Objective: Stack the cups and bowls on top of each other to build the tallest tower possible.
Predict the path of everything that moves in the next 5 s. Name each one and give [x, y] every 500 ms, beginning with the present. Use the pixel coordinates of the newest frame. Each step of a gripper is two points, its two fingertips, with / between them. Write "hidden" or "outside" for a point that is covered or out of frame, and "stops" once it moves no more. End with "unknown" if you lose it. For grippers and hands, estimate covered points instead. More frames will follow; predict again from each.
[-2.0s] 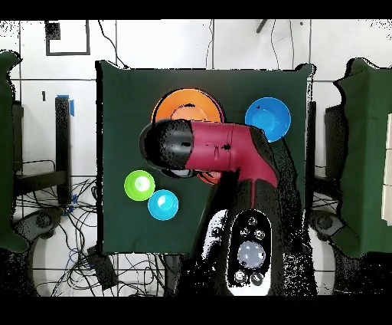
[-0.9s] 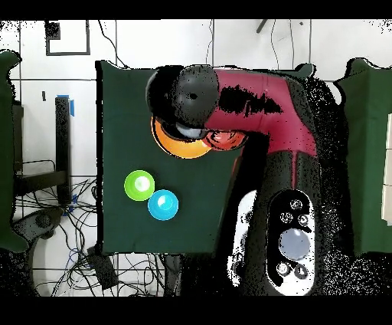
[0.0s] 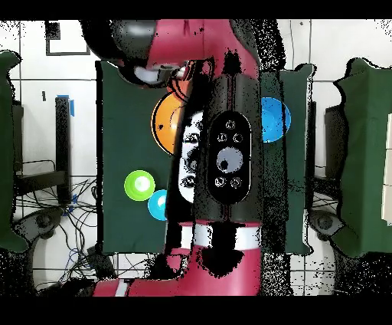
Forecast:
red cup: [186, 83] [176, 75] hidden hidden hidden hidden hidden hidden hidden hidden hidden
robot gripper: [169, 80]/[176, 81] [159, 72]/[166, 73] [157, 70]/[164, 72] [157, 76]/[165, 77] [157, 87]/[164, 88] [158, 97]/[166, 98] [163, 106]/[170, 107] [166, 109]/[173, 110] [167, 113]/[175, 114] [169, 119]/[176, 120] [170, 123]/[177, 124]

